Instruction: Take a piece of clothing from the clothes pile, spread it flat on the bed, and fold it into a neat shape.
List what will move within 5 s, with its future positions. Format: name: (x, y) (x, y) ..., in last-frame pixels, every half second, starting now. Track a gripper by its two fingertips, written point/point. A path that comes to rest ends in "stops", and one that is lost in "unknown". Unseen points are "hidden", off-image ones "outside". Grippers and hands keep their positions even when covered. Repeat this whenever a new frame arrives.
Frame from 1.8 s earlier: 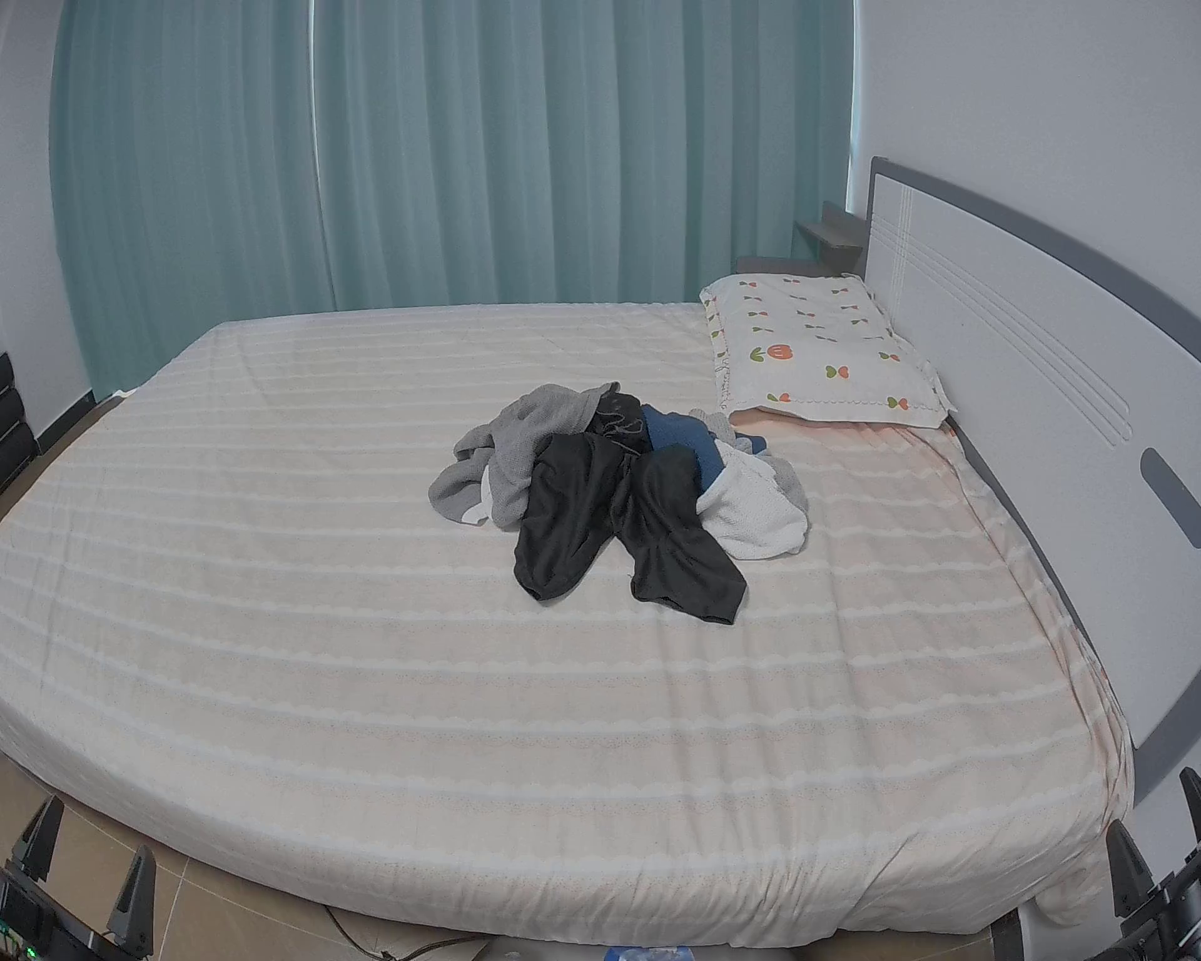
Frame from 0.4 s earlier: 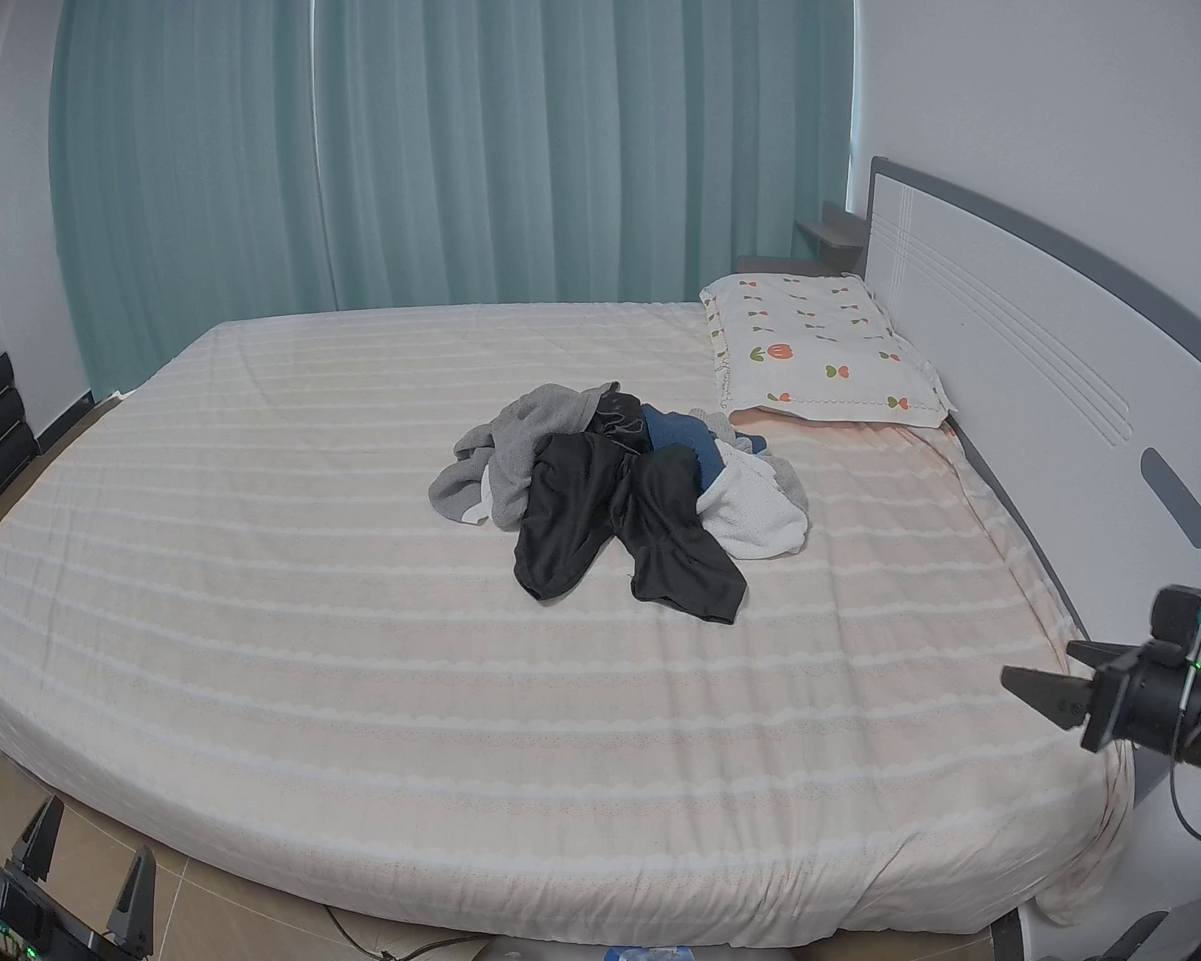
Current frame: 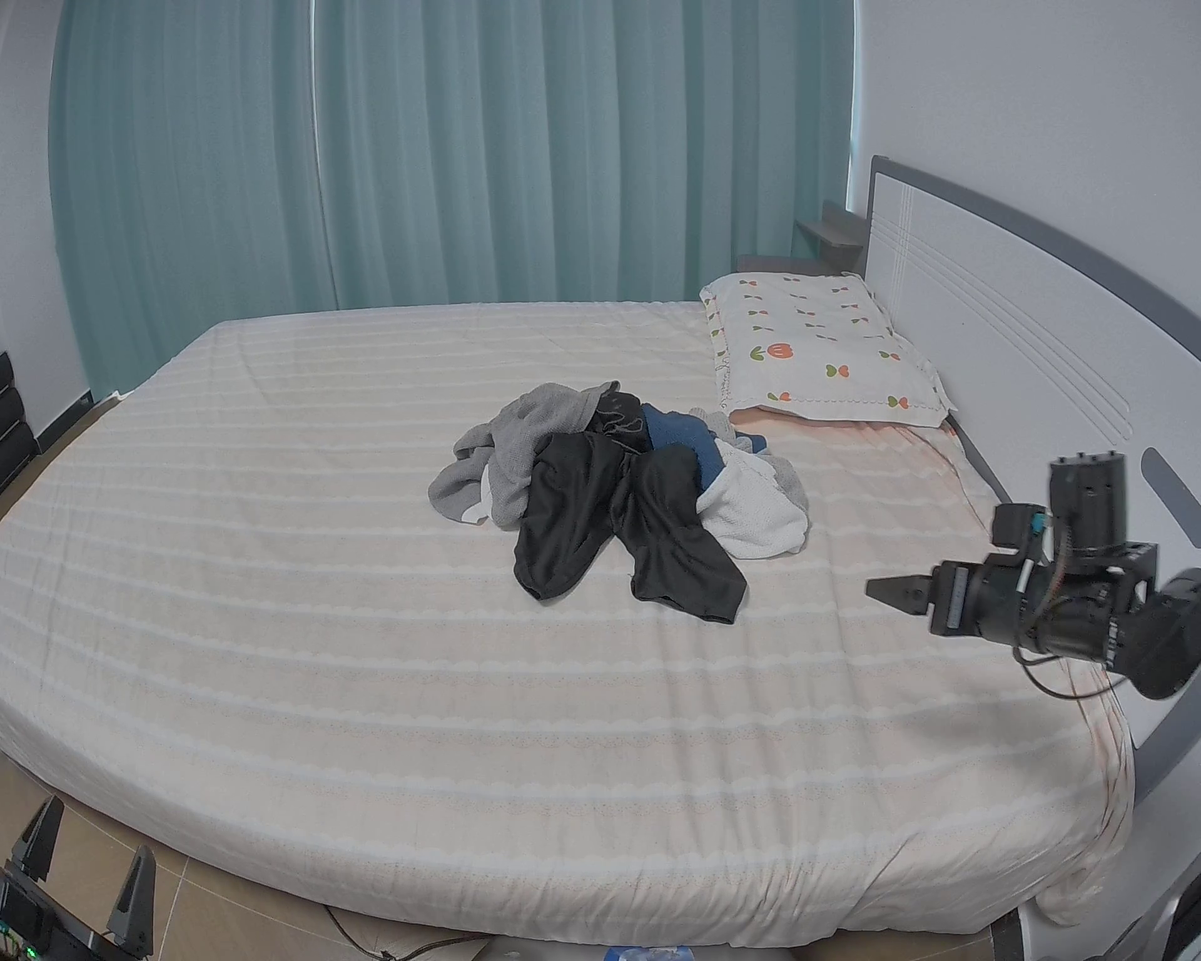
black T-shirt: (623, 520) (623, 520) (623, 520) (623, 520) (632, 530) (642, 540) (682, 565) (731, 593) (758, 613) stops
robot's left gripper: (61, 801)/(147, 849) (61, 801)/(147, 849) (61, 801)/(147, 849) (61, 801)/(147, 849) (61, 801)/(147, 849) (61, 801)/(147, 849) (61, 801)/(147, 849) (43, 784)/(121, 831) (101, 717)/(173, 775) (288, 733)/(373, 770) (449, 716)/(544, 731)
robot's right gripper: (856, 568)/(932, 576) (722, 546)/(793, 566) (678, 576)/(744, 602) (709, 575)/(713, 577) (717, 603)/(721, 605) (751, 619)/(754, 622) (816, 468)/(817, 473) (883, 242)/(883, 249) (879, 240)/(878, 247) (868, 258)/(868, 265) (873, 232)/(873, 240)

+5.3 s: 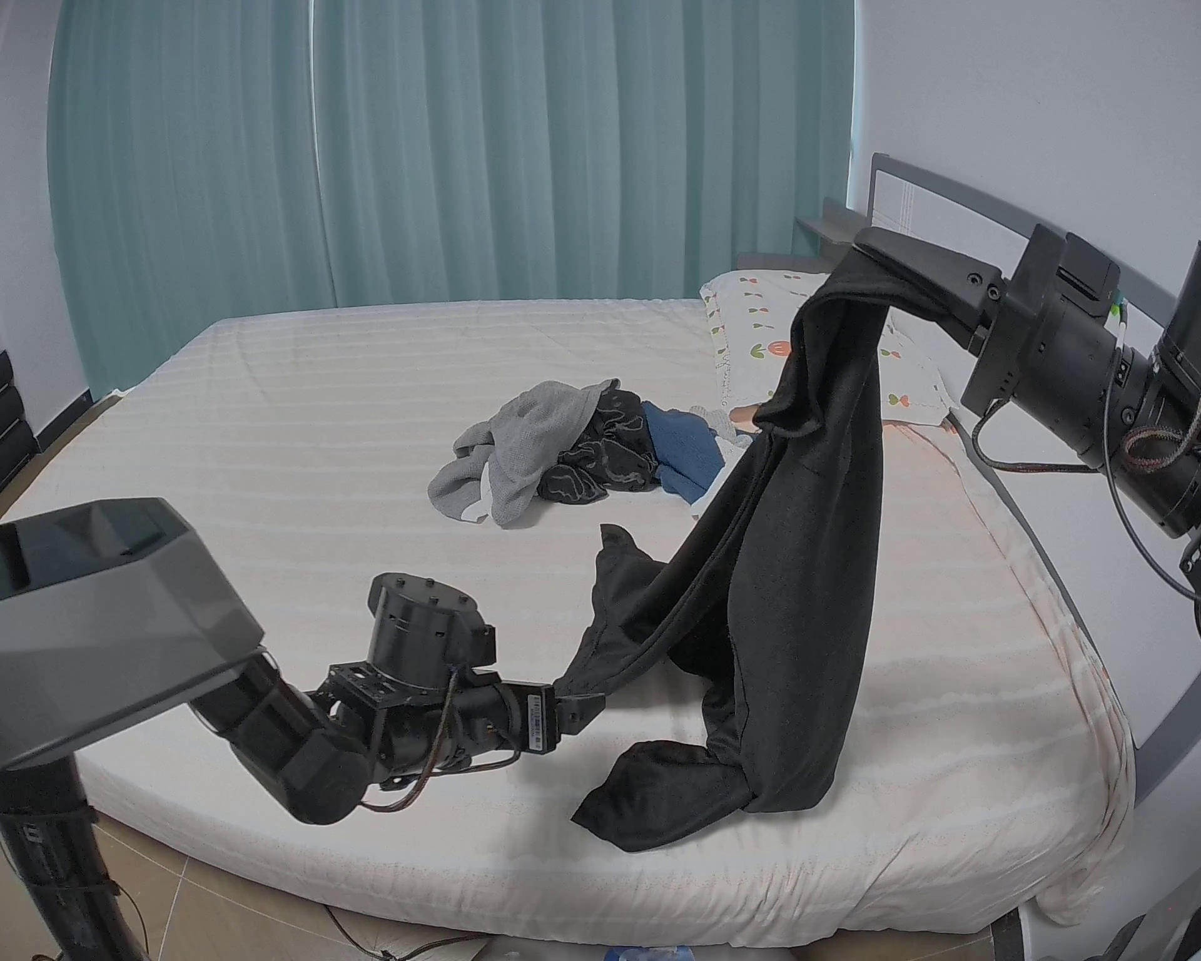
black T-shirt: (756, 601) (756, 595) (756, 613) (734, 644) (680, 568) (639, 585) (640, 648) (641, 641) (643, 626) (650, 624) (669, 620)
robot's left gripper: (509, 686)/(602, 695) (557, 657)/(643, 658) (588, 658)/(593, 657) (499, 571)/(504, 569) (382, 405)/(386, 401) (377, 460)/(381, 455) (384, 532)/(387, 527) (383, 539)/(386, 534) (383, 536)/(386, 531) (376, 522)/(379, 517) (367, 509)/(370, 504)
robot's right gripper: (872, 217)/(872, 224) (871, 207)/(871, 214) (875, 245)/(876, 252) (827, 333)/(829, 338) (843, 191)/(846, 196) (828, 399)/(831, 403) (813, 471)/(816, 474) (813, 461)/(816, 464) (818, 455)/(820, 459) (821, 449)/(823, 453) (833, 437)/(835, 441)

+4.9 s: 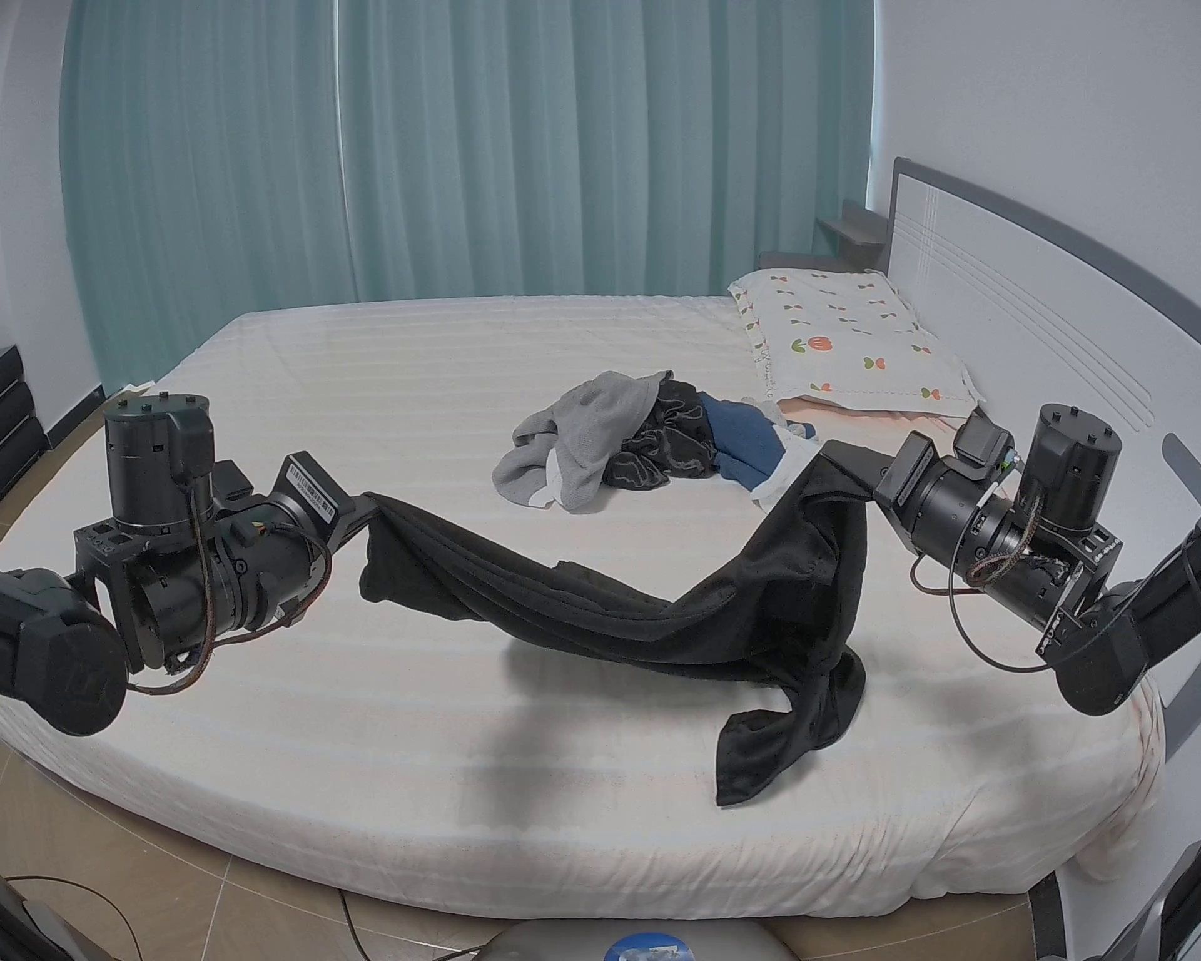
black T-shirt: (666, 619) (679, 625) (683, 625) (687, 621) (688, 624) (692, 633) (691, 651) (689, 629) (689, 569) (683, 543) (677, 574)
robot's left gripper: (369, 512)/(372, 506) (366, 506)/(369, 501) (365, 506)/(368, 501) (365, 506)/(368, 501) (365, 507)/(367, 502) (367, 524)/(370, 518) (382, 544)/(385, 539) (356, 548)/(360, 542) (295, 419)/(298, 412) (340, 323)/(343, 316) (399, 379)/(402, 374)
robot's right gripper: (833, 438)/(835, 441) (837, 424)/(839, 427) (843, 415)/(846, 419) (850, 410)/(852, 414) (849, 410)/(851, 414) (842, 410)/(844, 414) (872, 453)/(875, 457) (940, 420)/(942, 424) (1084, 209)/(1084, 216) (1014, 113)/(1016, 119) (914, 209)/(916, 214)

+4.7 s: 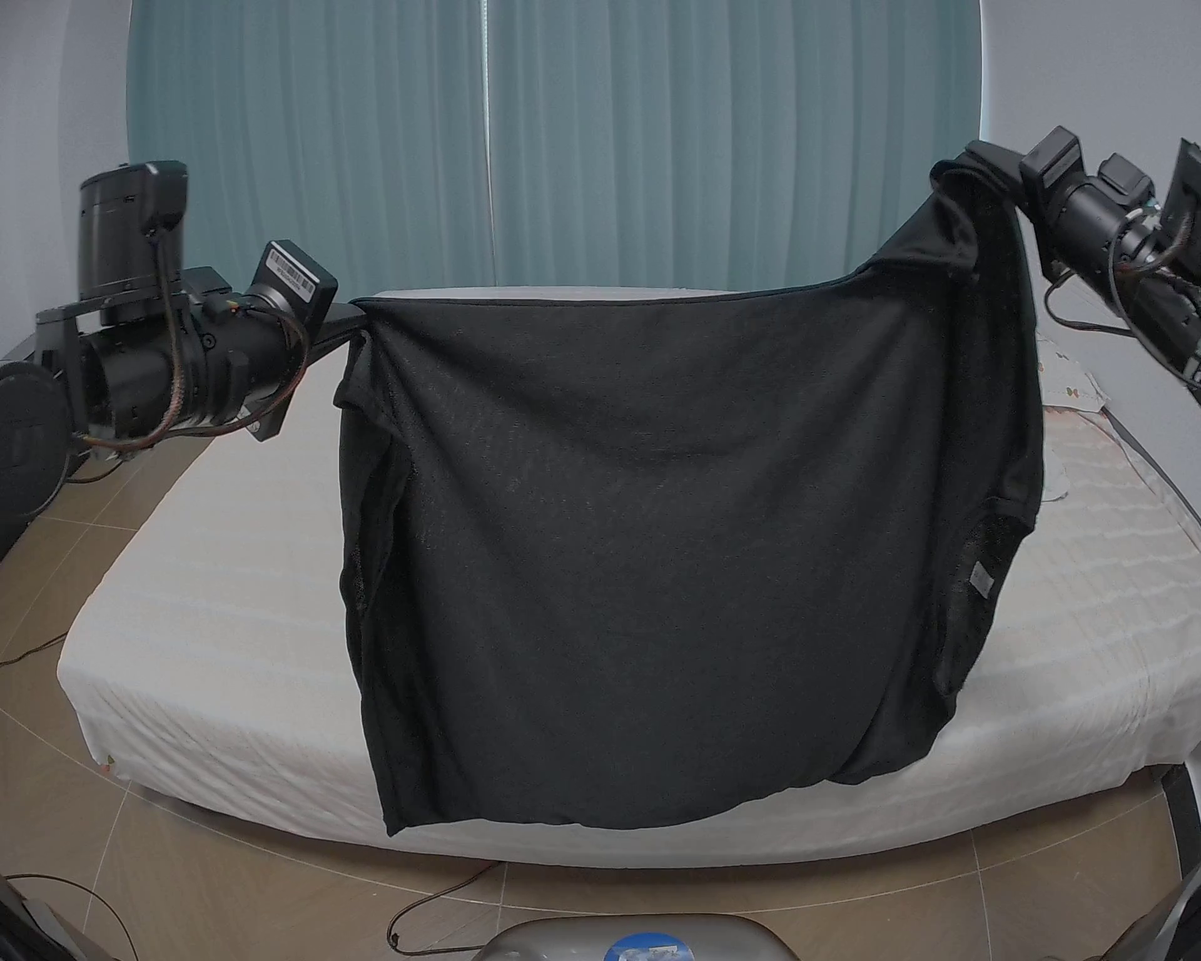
black T-shirt: (681, 533) (674, 601) (667, 669) (661, 738) (661, 746) (661, 749) (660, 748) (655, 744) stops
robot's left gripper: (360, 332)/(363, 326) (422, 406)/(426, 401) (455, 484)/(458, 479) (450, 559)/(485, 506) (394, 592)/(434, 523) (409, 603)/(452, 537) (467, 606)/(519, 551) (463, 577)/(467, 574) (403, 522)/(407, 518) (395, 528)/(398, 525) (394, 533)/(397, 530)
robot's right gripper: (966, 149)/(968, 155) (889, 246)/(892, 251) (840, 350)/(843, 354) (789, 437)/(835, 477) (837, 496)/(887, 536) (870, 510)/(911, 562) (881, 546)/(912, 603) (882, 549)/(912, 605) (881, 542)/(912, 598) (818, 530)/(856, 585) (784, 547)/(839, 578)

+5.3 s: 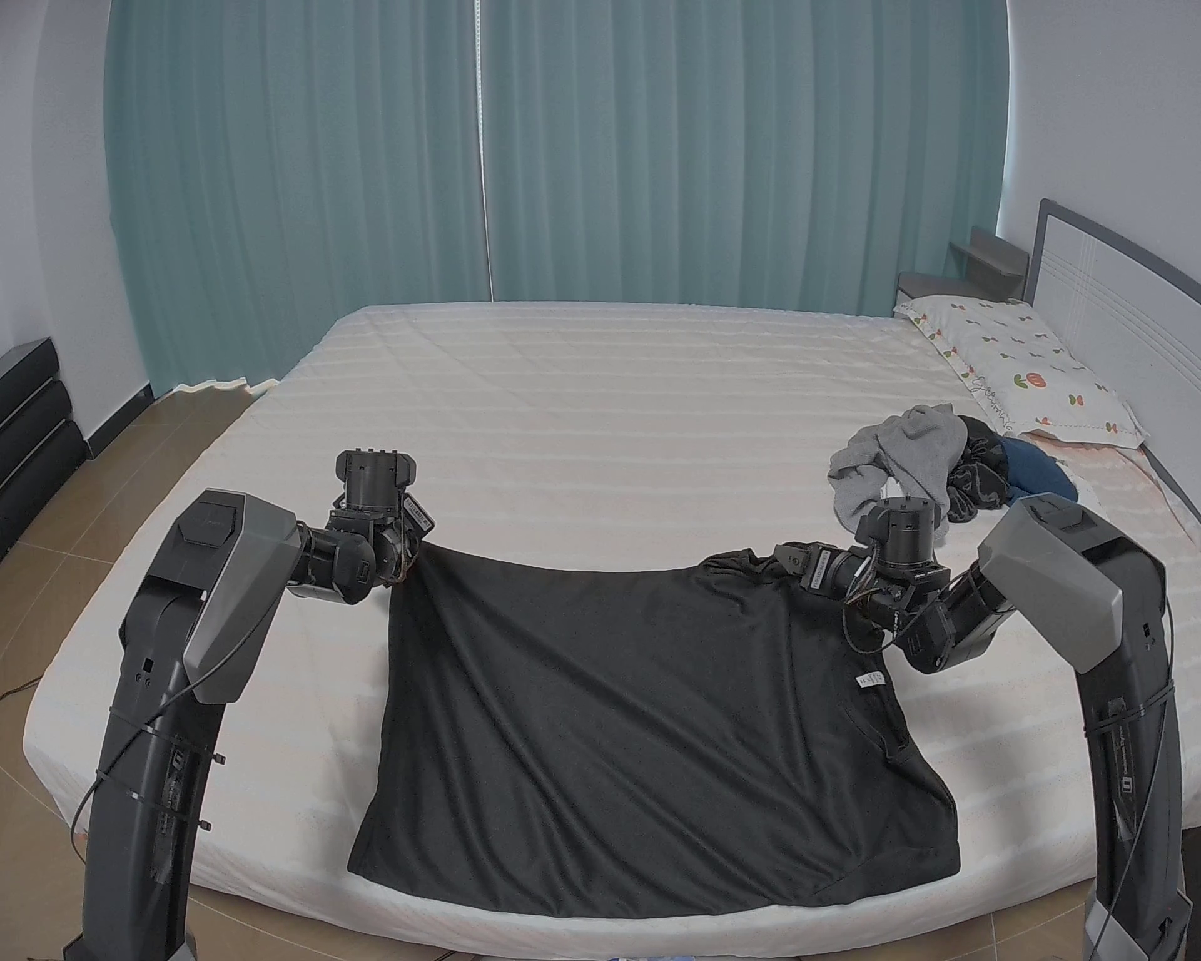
black T-shirt: (647, 738) (654, 730) (661, 723) (666, 717) (666, 717) (666, 714) (665, 696) (665, 679) (658, 667) (645, 658) (639, 638)
robot's left gripper: (394, 533)/(398, 530) (395, 536)/(398, 533) (395, 521)/(399, 517) (373, 546)/(424, 498) (364, 576)/(417, 525) (363, 613)/(413, 547) (364, 716)/(411, 644) (370, 761)/(416, 690) (377, 764)/(420, 689) (378, 762)/(420, 686) (364, 761)/(409, 689)
robot's right gripper: (781, 543)/(843, 557) (816, 541)/(822, 542) (856, 481)/(859, 482) (833, 489)/(882, 512) (872, 499)/(917, 538) (903, 567)/(943, 614) (919, 663)/(953, 709) (920, 688)/(953, 731) (919, 688)/(953, 732) (912, 702)/(949, 741) (898, 723)/(937, 760)

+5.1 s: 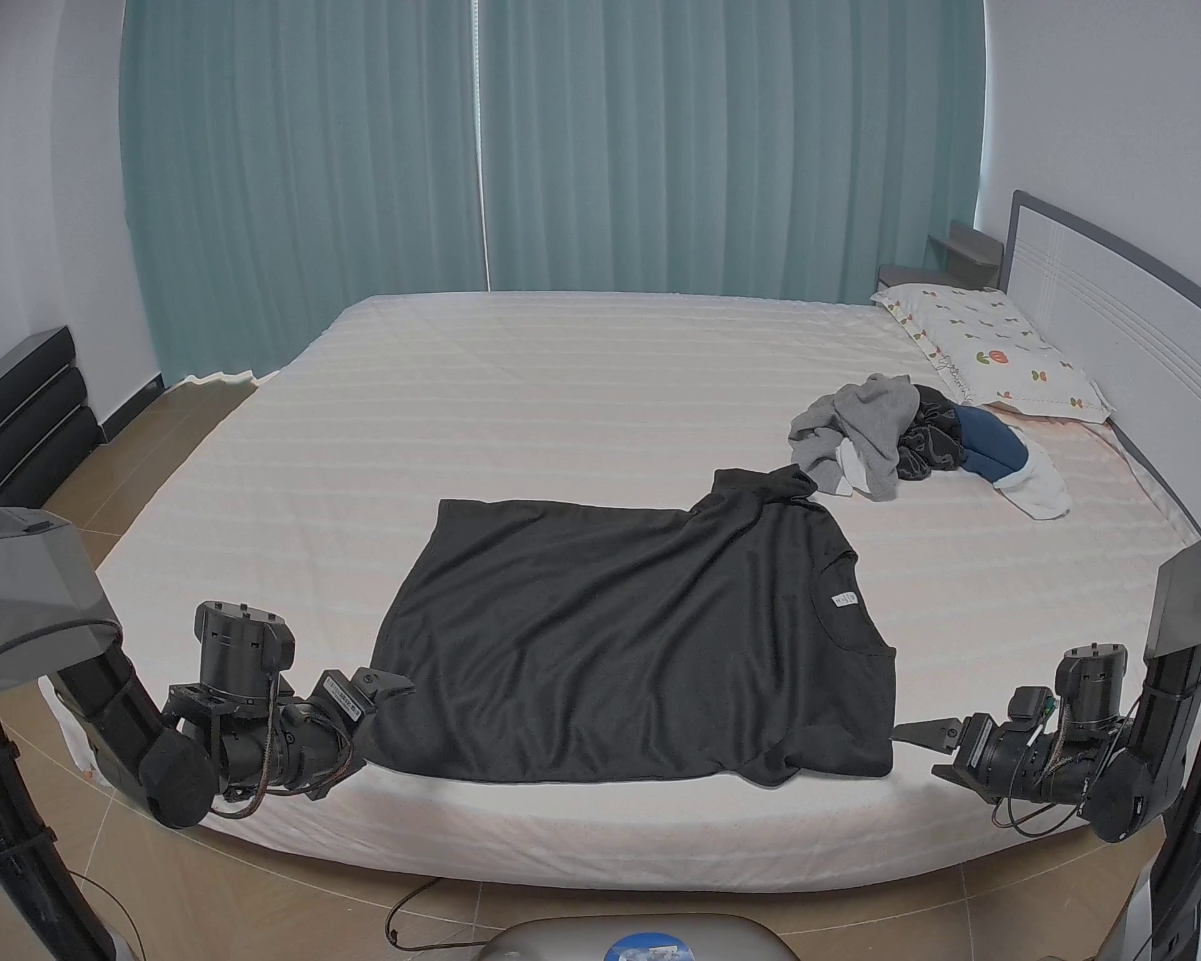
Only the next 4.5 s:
black T-shirt: (638, 634) (636, 627) (636, 627) (635, 627) (634, 626) (631, 611) (629, 598) stops
robot's left gripper: (357, 759)/(404, 689) (347, 754)/(398, 693) (350, 713)/(362, 699) (345, 699)/(347, 696) (341, 687)/(343, 684) (329, 654)/(331, 651) (328, 647)/(330, 643) (332, 659)/(334, 655) stops
robot's right gripper: (898, 724)/(936, 761) (890, 729)/(930, 765) (882, 725)/(924, 760) (854, 692)/(903, 726) (880, 657)/(882, 659) (871, 565)/(873, 567) (839, 527)/(848, 537) (832, 529)/(873, 577) (820, 601)/(866, 649) (810, 637)/(835, 660)

